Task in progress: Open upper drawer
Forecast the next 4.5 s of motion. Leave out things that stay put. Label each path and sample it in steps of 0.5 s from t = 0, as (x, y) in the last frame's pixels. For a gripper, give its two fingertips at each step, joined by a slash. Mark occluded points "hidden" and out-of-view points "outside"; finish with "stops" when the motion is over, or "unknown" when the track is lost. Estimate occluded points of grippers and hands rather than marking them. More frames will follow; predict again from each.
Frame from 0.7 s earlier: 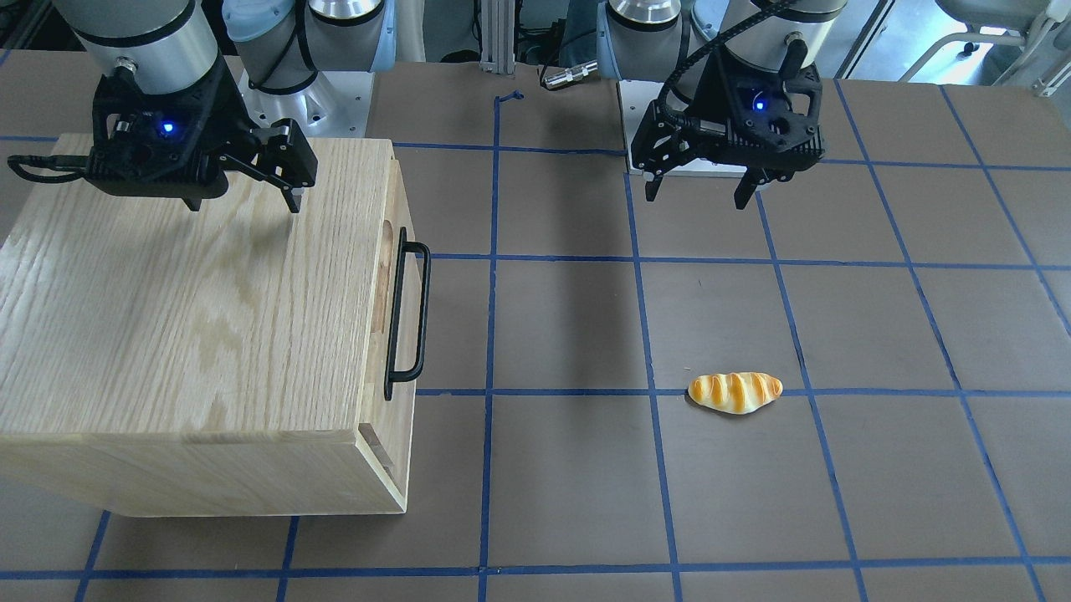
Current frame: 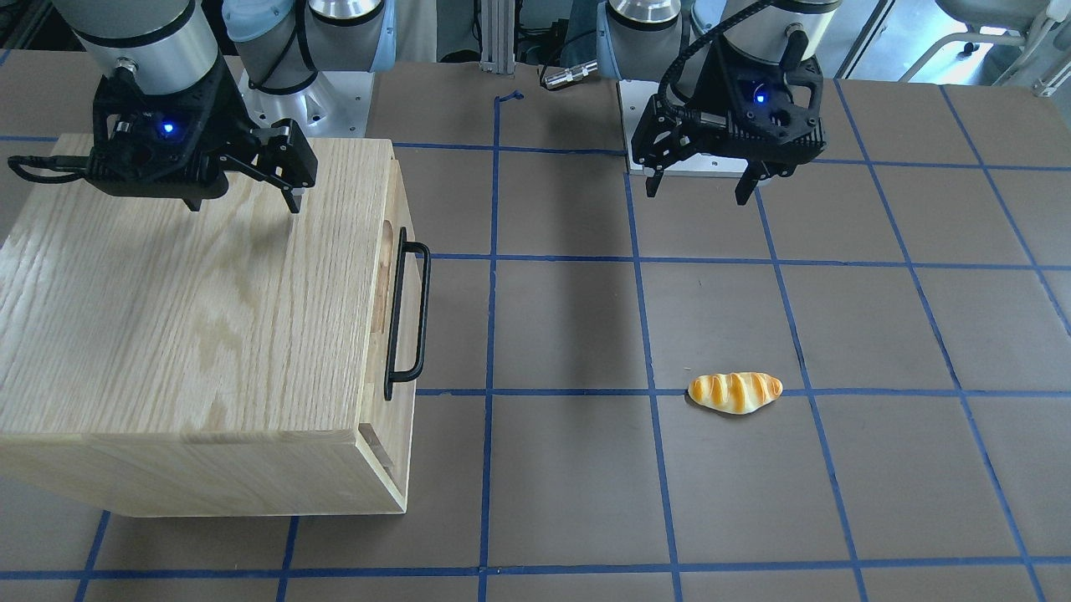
upper wooden drawer with black handle: (284, 316) (284, 316) (284, 316) (284, 316) (284, 316) (293, 316) (330, 316) (405, 316) (456, 316) (474, 316)
robot's left gripper: (736, 199)/(654, 193) (731, 204)/(650, 198) (661, 248)/(581, 241) (543, 302)/(465, 291) (496, 303)/(420, 289) (491, 319)/(417, 302) (544, 334)/(470, 321) (617, 337)/(545, 326) (683, 325)/(612, 315) (731, 296)/(656, 290)

